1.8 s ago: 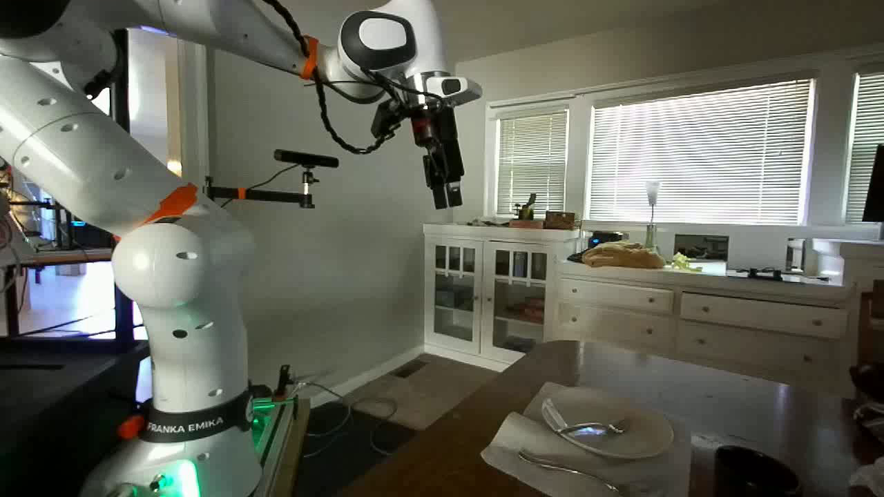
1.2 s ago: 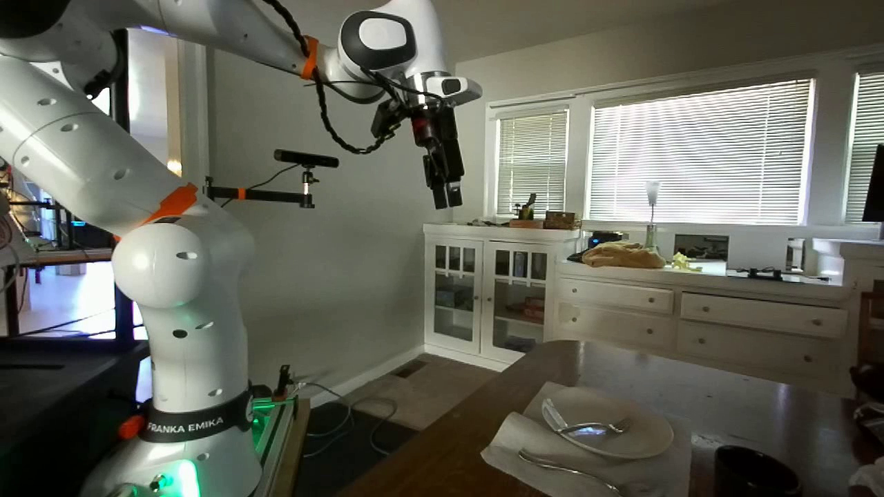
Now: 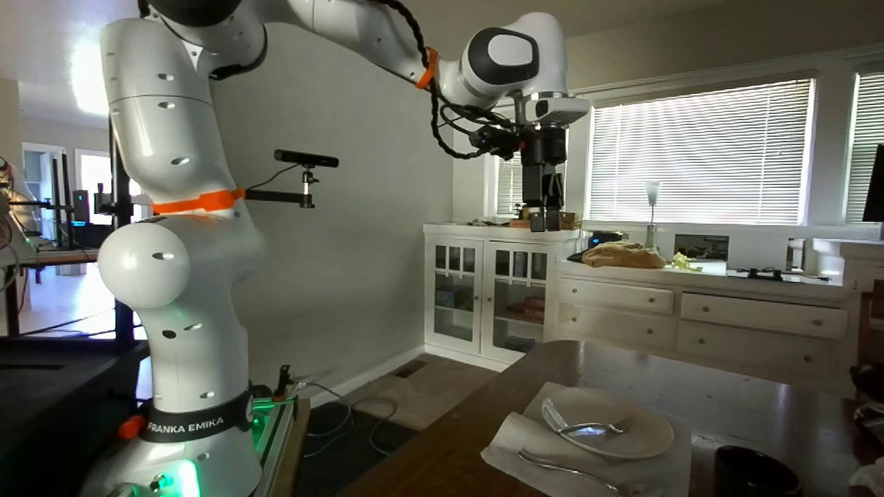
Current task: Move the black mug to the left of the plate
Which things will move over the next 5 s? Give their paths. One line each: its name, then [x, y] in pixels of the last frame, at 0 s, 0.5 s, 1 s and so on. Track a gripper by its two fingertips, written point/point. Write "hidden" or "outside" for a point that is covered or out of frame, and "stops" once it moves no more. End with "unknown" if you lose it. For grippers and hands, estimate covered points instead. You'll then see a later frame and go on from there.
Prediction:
gripper: [540, 232]/[553, 232] [564, 234]/[594, 237] [570, 235]/[604, 239] [591, 247]/[631, 248] [648, 294]/[702, 290] [685, 329]/[751, 327] [687, 345]/[754, 345] [694, 360]/[765, 362] [703, 386]/[777, 390] [697, 424]/[769, 430] [698, 431]/[771, 437]

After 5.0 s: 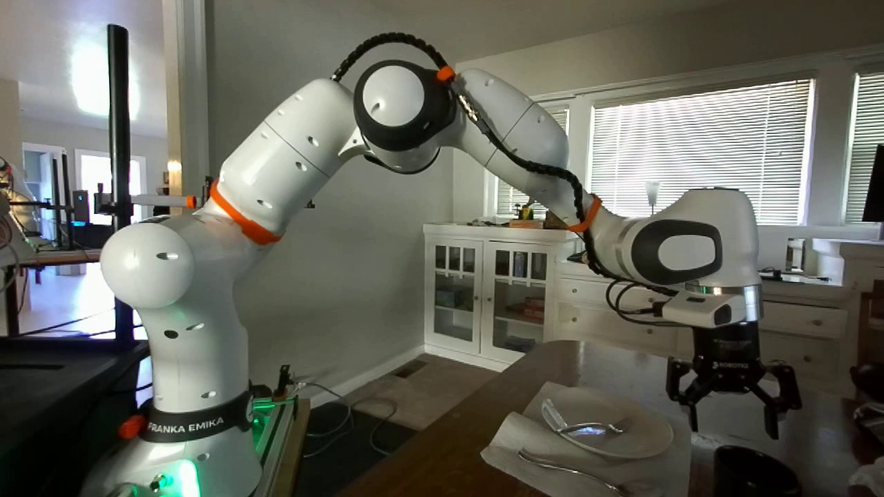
black mug: [756, 493] [756, 493] [756, 493] [756, 493] [756, 493] [766, 494] [768, 493] [765, 464] [754, 429] [728, 384] [693, 359]
gripper: [698, 431]/[771, 437] [692, 435]/[764, 442] [690, 447]/[763, 456] [713, 462]/[760, 466] [730, 465]/[769, 468] [743, 464]/[759, 466] [743, 462]/[758, 463] [737, 432]/[751, 430] [722, 399]/[732, 397] [696, 360]/[703, 357] [664, 345]/[667, 341]

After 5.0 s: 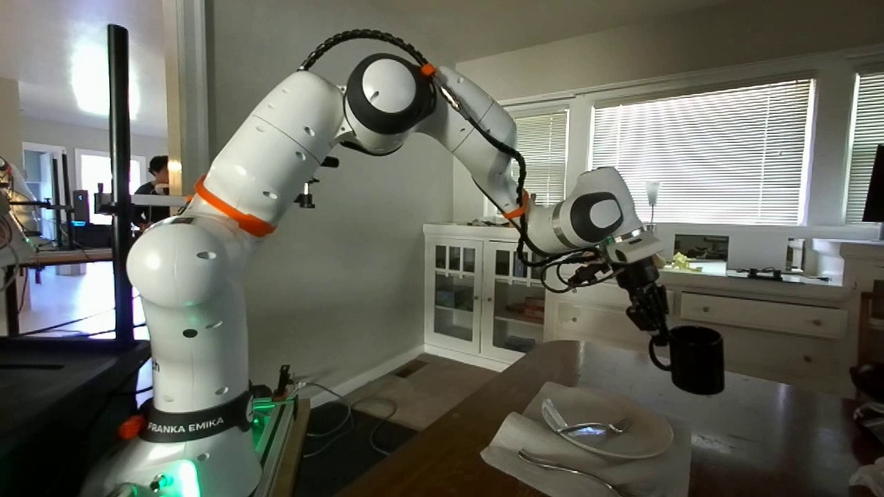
black mug: [693, 359] [674, 350] [655, 340] [626, 327] [602, 323] [594, 331] [591, 336] [588, 341] [584, 347] [579, 354] [579, 356]
gripper: [664, 345]/[667, 341] [632, 339]/[633, 335] [629, 339]/[630, 335] [608, 318]/[605, 314] [584, 317]/[580, 314] [581, 326]/[576, 323] [574, 334]/[568, 331] [577, 340]/[571, 337] [574, 342]/[568, 339] [568, 350]/[562, 347] [568, 350]/[562, 348]

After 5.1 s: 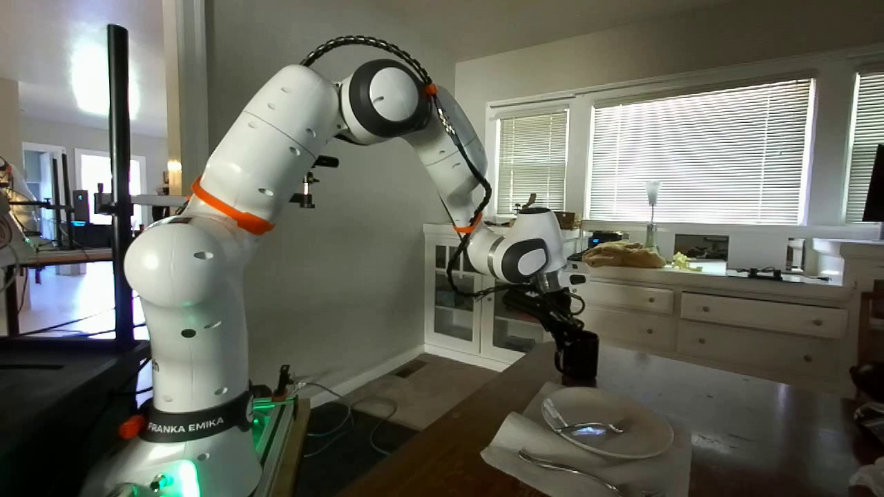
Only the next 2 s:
gripper: [568, 351]/[562, 348] [566, 354]/[560, 351] [572, 352]/[557, 345] [569, 343]/[543, 330] [556, 306]/[539, 295]

